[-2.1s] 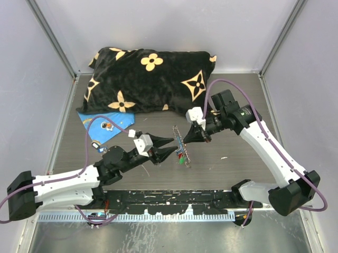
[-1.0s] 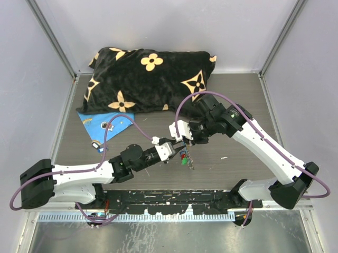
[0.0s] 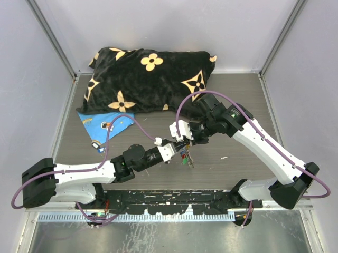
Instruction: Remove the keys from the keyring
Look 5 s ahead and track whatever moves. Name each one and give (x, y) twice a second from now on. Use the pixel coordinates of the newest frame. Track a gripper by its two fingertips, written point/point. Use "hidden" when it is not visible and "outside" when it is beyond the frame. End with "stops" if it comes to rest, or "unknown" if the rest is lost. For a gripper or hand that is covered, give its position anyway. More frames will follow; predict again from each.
robot's left gripper: (185, 142)/(186, 143) (185, 142)/(185, 142) (183, 142)/(183, 142) (183, 141)/(183, 142) (182, 141)/(182, 141) (182, 141)/(182, 142) (182, 141)/(183, 141) (183, 141)/(183, 142) (184, 142)/(184, 142) (180, 140)/(183, 147) (177, 143)/(180, 151)
robot's right gripper: (186, 143)/(186, 143) (187, 142)/(186, 139) (188, 145)/(185, 136) (186, 142)/(185, 137) (186, 140)/(186, 140) (187, 143)/(187, 143) (188, 145)/(186, 139) (186, 144)/(184, 139) (185, 144)/(184, 140) (186, 142)/(186, 142) (187, 142)/(187, 142)

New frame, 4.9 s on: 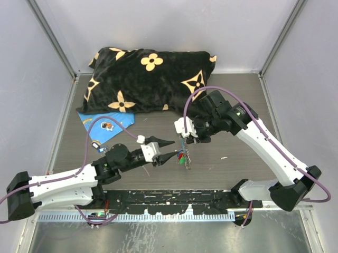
large keyring with colored key tags: (184, 151) (186, 150) (186, 151) (186, 151) (185, 151) (181, 148) (178, 145) stops
robot's left gripper: (175, 143)/(178, 151) (183, 142)/(185, 146) (186, 141)/(187, 144) (186, 142)/(187, 143) (186, 142)/(186, 143) (179, 142)/(180, 142) (175, 136)/(175, 137) (177, 136)/(177, 136) stops
robot's right gripper: (187, 142)/(187, 142) (188, 142)/(188, 142) (187, 142)/(187, 142) (187, 143)/(187, 143) (187, 143)/(187, 143) (192, 143)/(190, 130) (188, 142)/(184, 130) (185, 137)/(182, 130) (181, 138)/(180, 133) (180, 136)/(180, 136) (179, 138)/(179, 138)

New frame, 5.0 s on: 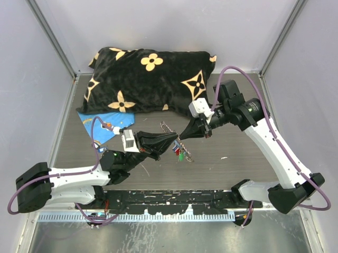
large keyring with colored key tags: (177, 143) (177, 144) (177, 145) (179, 145) (182, 144) (186, 147) (191, 145) (190, 146) (186, 150) (183, 151) (183, 150)
robot's left gripper: (177, 133)/(177, 134) (178, 134)/(178, 135) (178, 135)/(178, 136) (178, 135)/(179, 136) (161, 127)/(168, 141) (179, 141)/(181, 148) (184, 131)/(186, 136) (181, 134)/(183, 140) (183, 137)/(185, 142) (185, 139)/(186, 141) (186, 140)/(186, 140)
robot's right gripper: (179, 138)/(179, 138) (182, 139)/(180, 133) (180, 140)/(179, 136) (179, 139)/(179, 139) (187, 135)/(187, 135) (189, 137)/(189, 137) (189, 138)/(189, 138) (189, 139)/(189, 139) stops

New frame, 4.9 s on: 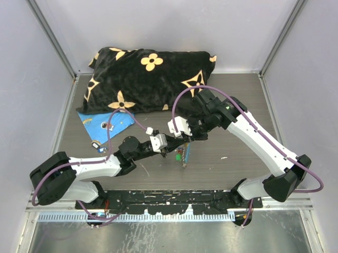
large keyring with colored key tags: (184, 151) (181, 148) (180, 146) (179, 143) (180, 143) (181, 143) (183, 146) (186, 145) stops
robot's left gripper: (186, 140)/(186, 141) (183, 138)/(183, 138) (181, 138)/(181, 139) (179, 135)/(179, 135) (179, 134)/(179, 134) (181, 133)/(181, 134) (175, 130)/(179, 140) (171, 137)/(175, 147) (183, 133)/(186, 139) (185, 130)/(187, 134) (181, 126)/(183, 130)
robot's right gripper: (187, 141)/(187, 141) (186, 139)/(185, 138) (190, 137)/(189, 132) (189, 140)/(187, 130) (186, 138)/(183, 130) (182, 138)/(181, 134) (182, 137)/(182, 137) (189, 134)/(189, 134) (194, 132)/(194, 132) stops

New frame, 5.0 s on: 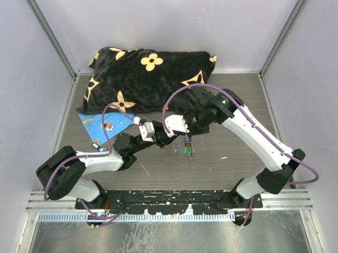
large keyring with colored key tags: (189, 144) (191, 145) (194, 142) (196, 143) (194, 145) (192, 145) (190, 144) stops
robot's left gripper: (182, 126)/(183, 130) (185, 127)/(187, 131) (186, 129)/(188, 133) (188, 130)/(189, 134) (188, 130)/(190, 134) (184, 127)/(186, 134) (179, 127)/(181, 132) (184, 131)/(186, 136) stops

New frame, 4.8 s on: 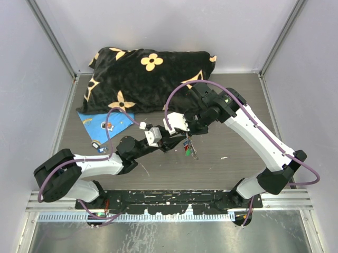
large keyring with colored key tags: (189, 145) (188, 146) (187, 146) (186, 146) (185, 143) (182, 139) (180, 136) stops
robot's left gripper: (185, 131)/(187, 135) (183, 130)/(185, 135) (186, 131)/(187, 135) (188, 133)/(188, 134) (185, 131)/(185, 131) (182, 127)/(182, 128) (180, 127)/(181, 128) (180, 127)/(180, 128) (180, 127)/(180, 128) (180, 124)/(180, 125) (180, 124)/(180, 125)
robot's right gripper: (189, 134)/(189, 134) (189, 134)/(189, 134) (189, 134)/(189, 134) (189, 134)/(189, 134) (189, 133)/(188, 129) (190, 128)/(189, 118) (185, 129)/(184, 123) (184, 128)/(184, 125) (184, 127)/(184, 127) (183, 130)/(183, 130) (186, 129)/(185, 126)

